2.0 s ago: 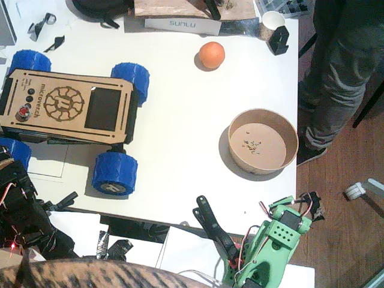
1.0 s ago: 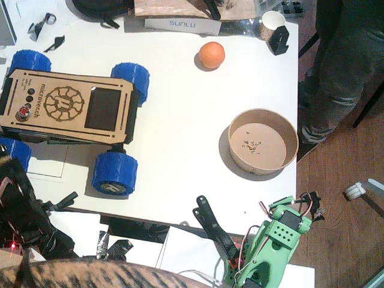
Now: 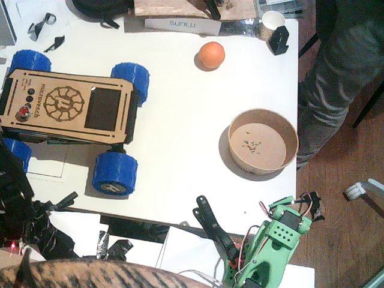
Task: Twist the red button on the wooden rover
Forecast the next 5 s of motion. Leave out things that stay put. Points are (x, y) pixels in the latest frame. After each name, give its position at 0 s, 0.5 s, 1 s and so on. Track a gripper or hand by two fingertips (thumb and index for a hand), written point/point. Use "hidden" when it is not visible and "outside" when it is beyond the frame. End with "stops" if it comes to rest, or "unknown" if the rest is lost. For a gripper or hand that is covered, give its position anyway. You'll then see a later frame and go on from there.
silver foil bag: (239, 27) (239, 27) (239, 29) (238, 31) (238, 34) stops
left gripper: outside (7, 110)/(1, 109) (10, 110)/(4, 109) (16, 110)/(8, 110) (21, 110)/(12, 110) (25, 111)/(14, 110) stops

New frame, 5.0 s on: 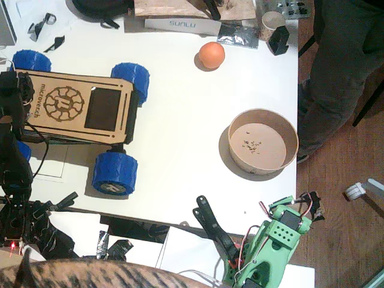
left gripper: (26, 111)/(17, 109) (27, 112)/(18, 109) (27, 113)/(18, 109) (27, 113)/(19, 108) (26, 114)/(20, 108) (26, 115)/(22, 107) (25, 115)/(23, 107) (25, 115)/(23, 107) (25, 115)/(22, 107) (29, 116)/(26, 106) (33, 116)/(29, 105)
human hand: outside outside outside outside outside outside outside (316, 5)/(315, 13) (319, 27)/(320, 38) outside outside

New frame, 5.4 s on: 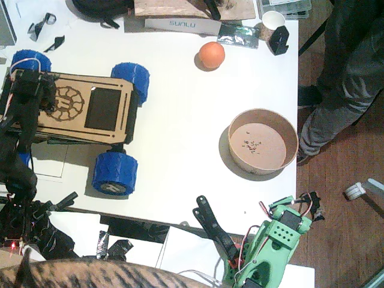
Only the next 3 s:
left gripper: (36, 117)/(32, 104) (26, 115)/(22, 103) (8, 128)/(4, 118) outside outside outside outside

